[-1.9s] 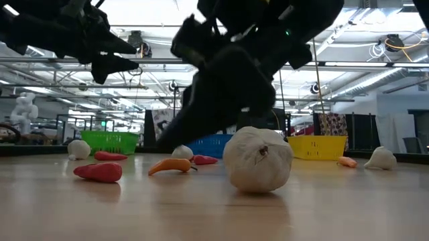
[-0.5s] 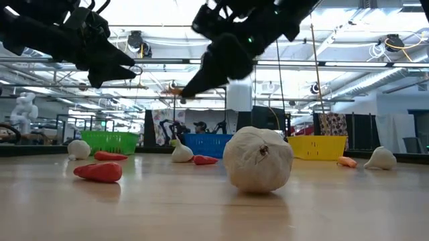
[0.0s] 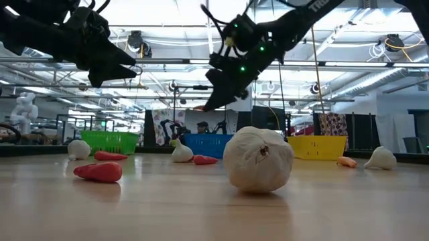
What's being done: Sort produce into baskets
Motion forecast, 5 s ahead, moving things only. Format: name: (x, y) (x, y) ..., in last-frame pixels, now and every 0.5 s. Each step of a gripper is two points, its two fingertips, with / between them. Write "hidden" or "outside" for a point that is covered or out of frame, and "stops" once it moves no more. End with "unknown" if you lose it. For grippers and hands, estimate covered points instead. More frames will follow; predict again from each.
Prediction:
orange pepper: (347, 162) (347, 162) (347, 162) (347, 162) (347, 162) (350, 163) (351, 163) (257, 104) (220, 97) (223, 107) hidden
robot's left gripper: (136, 75)/(135, 63) (136, 74)/(135, 63) (136, 75)/(135, 63) (136, 75)/(135, 63) (136, 77)/(135, 65) (134, 81)/(133, 70) (130, 87)/(129, 75) (127, 89)/(126, 77) stops
robot's right gripper: (206, 110)/(207, 110) (213, 118)/(218, 119) (232, 107)/(235, 111) (315, 104)/(320, 108) (338, 132)/(345, 130) (344, 162)/(353, 161) (342, 167)/(347, 166) (251, 104)/(252, 105) (216, 99)/(217, 99) (215, 107)/(221, 109) (184, 82)/(189, 87)

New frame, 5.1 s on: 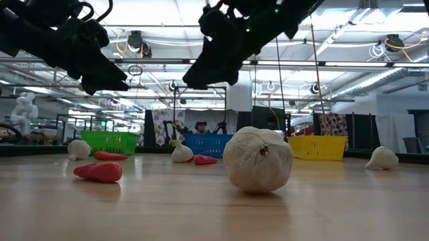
red pepper: (204, 160) (204, 160) (204, 160) (204, 160) (204, 160) (205, 159) (212, 145) (221, 120) (223, 114) hidden hidden
robot's left gripper: (128, 88)/(126, 78) (128, 88)/(126, 78) (128, 88)/(126, 78) (128, 88)/(126, 78) (128, 88)/(126, 78) (128, 88)/(126, 78) (128, 89)/(127, 78) (131, 85)/(129, 73) (131, 84)/(129, 71) (130, 87)/(127, 75) (122, 98)/(119, 86)
robot's right gripper: (184, 82)/(188, 87) (200, 135)/(202, 133) (205, 151)/(205, 147) (208, 154)/(207, 150) (208, 154)/(206, 150) (210, 174)/(207, 170) (215, 168)/(214, 168) (215, 112)/(215, 112) (219, 115)/(219, 115) (217, 115)/(218, 114) (215, 115)/(219, 114)

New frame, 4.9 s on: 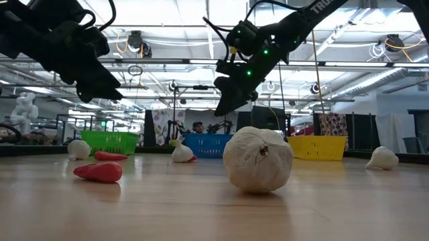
robot's left gripper: (122, 98)/(119, 86) (120, 90)/(115, 75) (100, 86)/(89, 65) outside outside outside outside outside (15, 74)/(15, 74) (79, 51)/(79, 51) (78, 51)/(78, 51)
robot's right gripper: (215, 115)/(219, 114) (192, 100)/(196, 102) (137, 7)/(140, 19) (139, 15)/(144, 27) (138, 12)/(144, 23) (140, 23)/(145, 30) (142, 31)/(146, 36) (142, 31)/(146, 36) (121, 21)/(126, 30) (98, 14)/(107, 15) (100, 15)/(107, 16)

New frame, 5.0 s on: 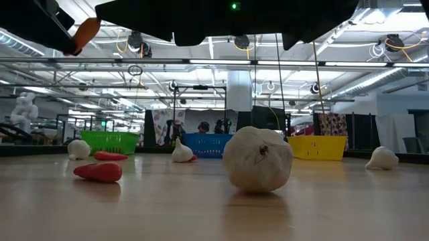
orange pepper: (84, 35) (84, 31) (84, 31) (147, 74) (210, 117) hidden hidden hidden hidden hidden hidden
robot's left gripper: (78, 51)/(78, 51) (80, 47)/(79, 47) (80, 48)/(78, 47) (85, 62)/(66, 53) (88, 78)/(77, 77) (108, 70)/(106, 73) (112, 55)/(111, 48) (117, 25)/(112, 14) (117, 45)/(116, 40) (116, 40)/(116, 36) (112, 47)/(116, 47)
robot's right gripper: (100, 15)/(107, 16) (103, 16)/(104, 16) (104, 16)/(104, 16) (142, 49)/(142, 49) (213, 109)/(213, 109) (219, 118)/(222, 119) (190, 98)/(193, 101) (167, 95)/(172, 98) (106, 124)/(113, 126) (101, 148)/(111, 148) (103, 167)/(111, 166)

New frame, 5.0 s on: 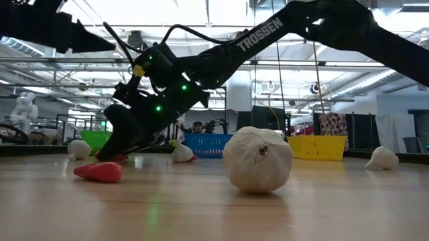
red pepper: (110, 156) (115, 149) (165, 110) (199, 127) hidden hidden hidden hidden hidden hidden hidden
robot's left gripper: (112, 47)/(116, 47) (110, 60)/(112, 59) (108, 68)/(110, 64) (106, 79)/(107, 74) (106, 83)/(108, 78) (107, 84)/(108, 80) (107, 85)/(107, 80) (108, 83)/(108, 79) stops
robot's right gripper: (103, 167)/(111, 166) (109, 148)/(110, 148) (159, 112)/(160, 112) (200, 124)/(201, 124) (209, 136)/(212, 137) (205, 117)/(210, 119) (169, 79)/(172, 85) (84, 29)/(101, 42) (83, 101)/(118, 113) (73, 140)/(118, 142) (55, 175)/(104, 168)

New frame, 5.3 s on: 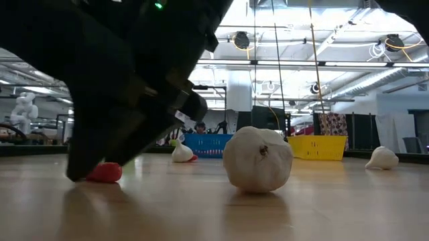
red pepper: (99, 172) (96, 173) (143, 102) (182, 92) (206, 108) hidden hidden hidden hidden hidden hidden
robot's left gripper: (109, 84)/(106, 79) (109, 84)/(106, 79) (109, 85)/(106, 79) (108, 86)/(105, 81) (108, 87)/(104, 81) (108, 87)/(104, 81) (107, 87)/(104, 81) (107, 88)/(104, 81) (104, 93)/(101, 87) (106, 90)/(102, 84) (114, 74)/(109, 67)
robot's right gripper: (81, 178)/(110, 172) (106, 178)/(111, 176) (153, 85)/(155, 86) (187, 98)/(188, 98) (208, 110)/(210, 110) (212, 117)/(217, 117) (223, 117)/(229, 118) (260, 100)/(261, 104) (331, 45)/(324, 59) outside outside

